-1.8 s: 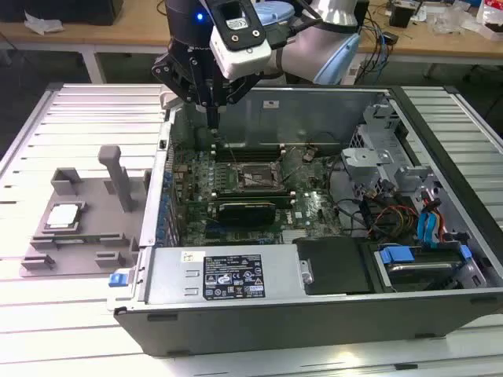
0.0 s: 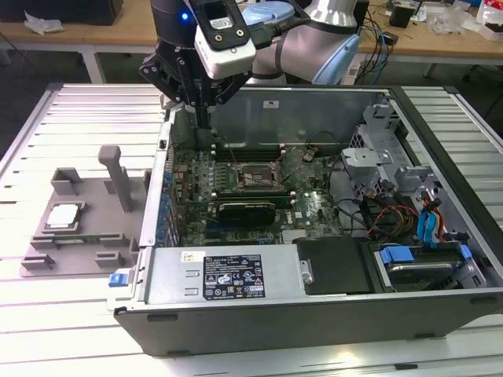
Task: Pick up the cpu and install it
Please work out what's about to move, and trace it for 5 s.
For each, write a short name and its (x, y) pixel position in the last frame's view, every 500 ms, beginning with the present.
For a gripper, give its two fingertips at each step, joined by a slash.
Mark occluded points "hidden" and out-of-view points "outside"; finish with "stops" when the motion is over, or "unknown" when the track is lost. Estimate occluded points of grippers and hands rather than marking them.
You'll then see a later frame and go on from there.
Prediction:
gripper: (205, 129)/(205, 129) (198, 129)/(197, 129) (189, 129)/(189, 129) (182, 129)/(182, 129) (174, 130)/(173, 130) (161, 130)/(161, 130) (155, 130)/(155, 130) (148, 130)/(148, 130) (144, 130)/(143, 130) (135, 130)/(134, 130) (124, 130)/(123, 130)

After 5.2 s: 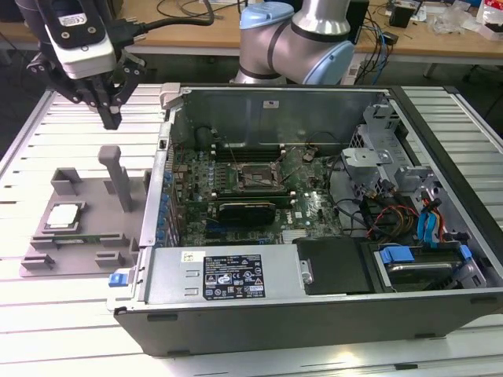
gripper: (119, 131)/(119, 131) (110, 131)/(110, 131) (100, 131)/(100, 131) (94, 131)/(93, 131) (82, 131)/(82, 131) (72, 132)/(72, 132) (64, 133)/(64, 133) (57, 137)/(57, 137) (57, 145)/(56, 145) (58, 153)/(58, 153) (61, 159)/(61, 159)

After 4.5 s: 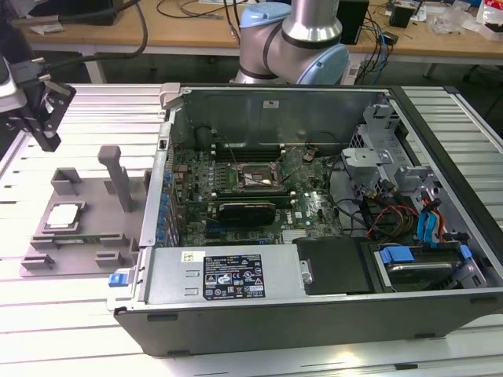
gripper: (58, 153)/(58, 153) (61, 159)/(61, 159) (65, 166)/(64, 166) (66, 169)/(66, 169) (66, 169)/(65, 169) (66, 169)/(65, 169) (69, 170)/(62, 170) (71, 172)/(46, 172) (68, 179)/(43, 179) (69, 186)/(44, 186) (69, 195)/(45, 195)

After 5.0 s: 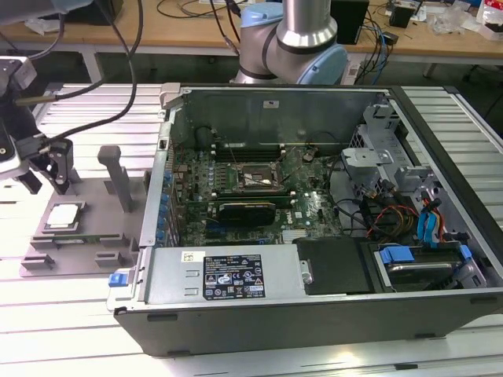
gripper: (69, 195)/(45, 195) (70, 203)/(46, 203) (70, 204)/(46, 204) (70, 204)/(46, 204) (75, 203)/(39, 203) (75, 203)/(40, 203) (76, 204)/(41, 205) (77, 205)/(41, 206) (78, 206)/(42, 207) (81, 212)/(46, 212) (81, 213)/(46, 214)

